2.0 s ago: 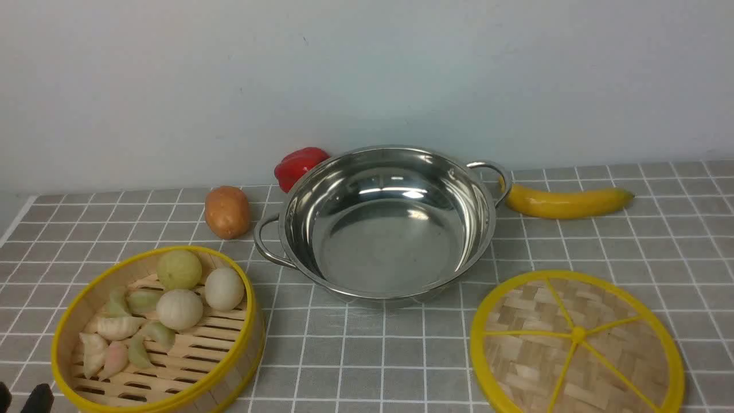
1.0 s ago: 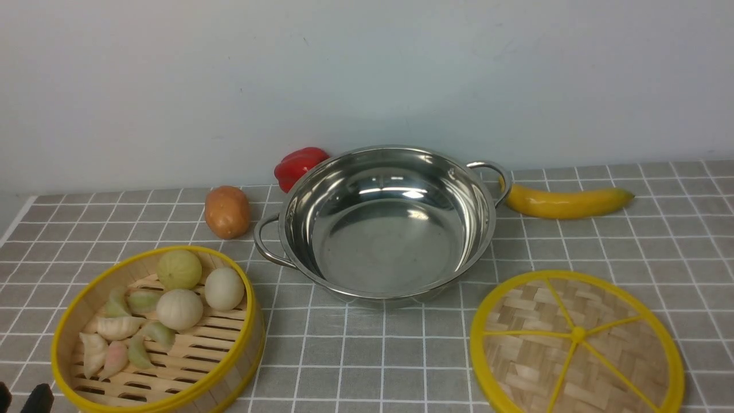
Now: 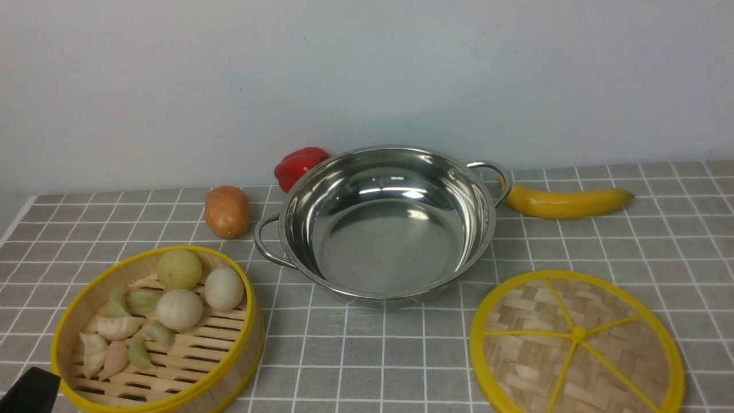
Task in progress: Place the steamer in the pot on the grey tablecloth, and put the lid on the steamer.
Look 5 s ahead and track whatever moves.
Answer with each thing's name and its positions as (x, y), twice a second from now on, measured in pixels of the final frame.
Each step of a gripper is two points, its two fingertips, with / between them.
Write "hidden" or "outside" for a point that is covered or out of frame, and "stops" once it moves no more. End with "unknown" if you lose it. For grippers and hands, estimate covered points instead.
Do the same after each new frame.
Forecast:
yellow-rimmed bamboo steamer with food: (158, 333) (158, 333) (158, 333) (158, 333) (158, 333) (124, 323) (112, 208) (358, 173) (389, 215) (387, 220) (387, 220)
robot's left gripper: (38, 391)/(47, 377) outside outside (2, 343)/(32, 333) (35, 352)/(62, 343) (47, 352)/(52, 351) (9, 198)/(14, 198) (274, 143)/(278, 144) (319, 184)/(323, 185) (319, 201)/(327, 203) (287, 139)/(323, 148)
robot's right gripper: outside outside outside outside outside outside outside (728, 299)/outside (725, 311)/outside (724, 311)/outside (716, 309)/outside

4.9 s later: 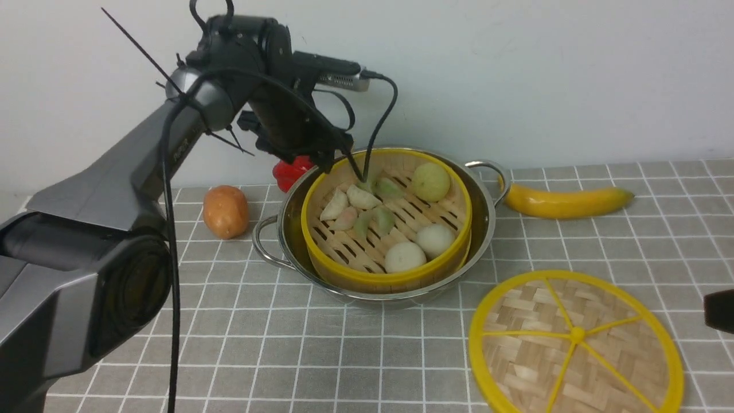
yellow-rimmed woven bamboo lid: (577, 346) (577, 346) (577, 346) (577, 346) (577, 346) (577, 346) (517, 290) (458, 233) (398, 177) (395, 201) (391, 212)
robot's left gripper: (295, 160)/(328, 169) (258, 25)/(291, 33) outside outside (28, 297)/(29, 297) (29, 297)/(31, 298) (28, 297)/(30, 298) (24, 296)/(26, 297) (34, 308)/(36, 309) stops
robot's right gripper: (717, 309)/outside (659, 304)/(682, 304) (601, 292)/(621, 291) (597, 298)/(620, 294) (566, 334)/(588, 329) (568, 327)/(590, 321) (566, 335)/(582, 330) (561, 202)/(576, 198) (398, 153)/(410, 148) (392, 180)/(403, 175) (383, 189)/(394, 184)

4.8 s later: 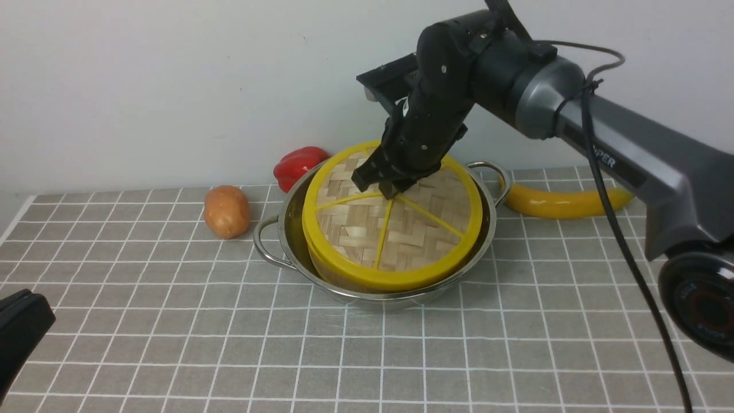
robot's left gripper: (34, 308)/(36, 309) (34, 309)/(36, 310) (34, 309)/(36, 310) (39, 315)/(41, 316) (45, 323)/(47, 324) outside (85, 282)/(88, 283) (84, 279)/(90, 281) (82, 279)/(92, 281) stops
robot's right gripper: (386, 192)/(396, 186) (379, 186)/(389, 180) (377, 185)/(387, 179) (374, 186)/(386, 179) (367, 186)/(398, 168) outside outside (701, 186)/(701, 186) (718, 184)/(721, 183) outside outside

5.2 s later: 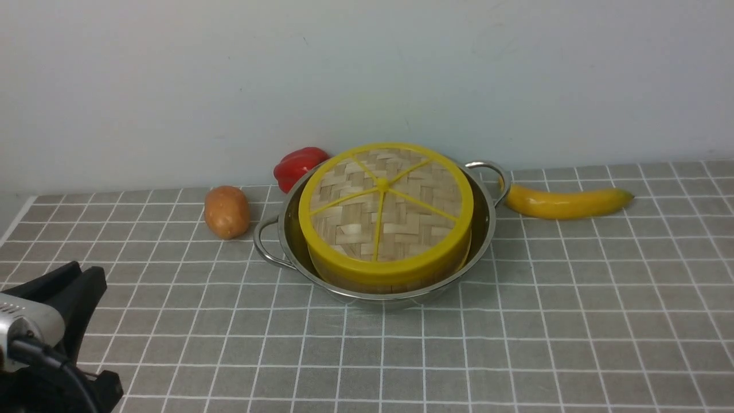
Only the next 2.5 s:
robot's left gripper: (83, 277)/(102, 282) outside outside outside outside/(28, 403) outside/(30, 404)

